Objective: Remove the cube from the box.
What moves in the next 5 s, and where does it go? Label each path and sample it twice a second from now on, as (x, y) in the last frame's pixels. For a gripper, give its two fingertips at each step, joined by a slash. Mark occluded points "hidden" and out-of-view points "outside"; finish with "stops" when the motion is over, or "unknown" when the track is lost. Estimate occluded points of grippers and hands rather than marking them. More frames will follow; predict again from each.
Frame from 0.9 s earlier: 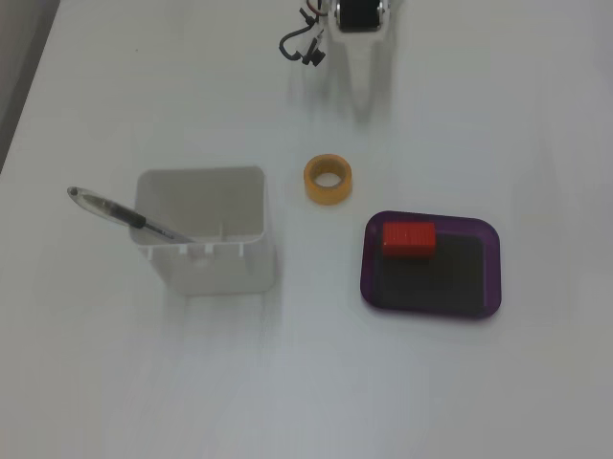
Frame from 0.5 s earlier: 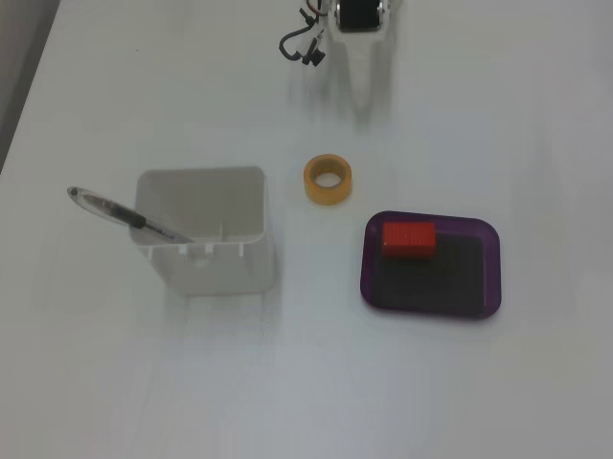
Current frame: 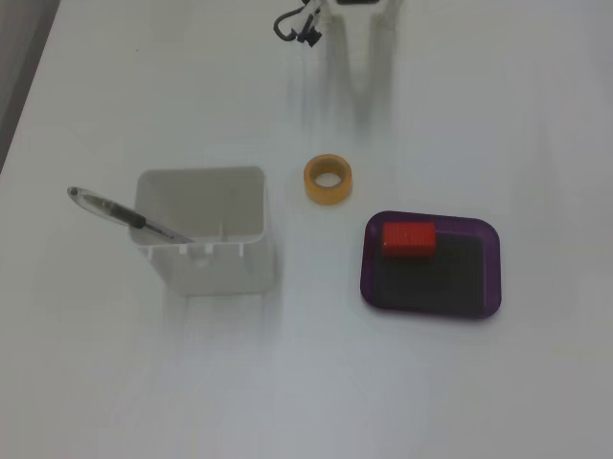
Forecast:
red block: (409, 240) (409, 240) (409, 240) (409, 240) (408, 252) (410, 248) (411, 244) (411, 242) (411, 240) (415, 227) (433, 174)
purple tray with black bottom: (431, 265) (431, 265) (431, 265) (431, 265) (433, 277) (433, 277) (433, 277) (431, 273) stops
gripper: (362, 84)/(362, 85) (384, 108)/(384, 120) (434, 198)/(432, 223) (424, 216)/(421, 243) (411, 229)/(408, 254) (411, 223)/(410, 245) (419, 226)/(419, 248) (414, 224)/(413, 251) (407, 231)/(406, 258) (410, 234)/(409, 240) (434, 179)/(435, 185)

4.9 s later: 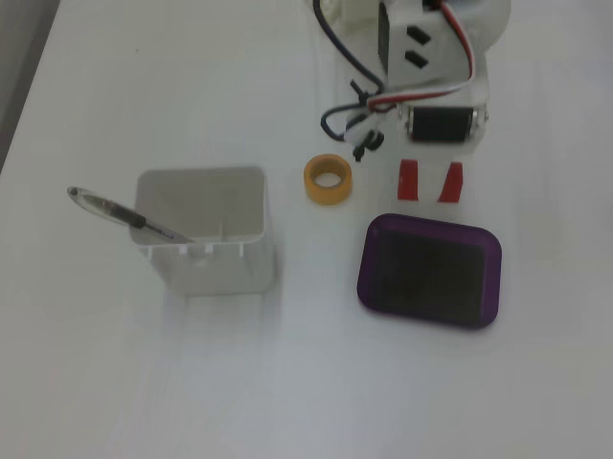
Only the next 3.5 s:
red block: (430, 182) (444, 143) (442, 152) (434, 165) (431, 172) (432, 181) stops
gripper: (428, 195)/(428, 201) (464, 131)/(465, 138) (438, 159)/(440, 165) (436, 164)/(437, 170) (431, 169)/(433, 179) (427, 150)/(433, 166) (414, 65)/(420, 70) (396, 92)/(401, 96)

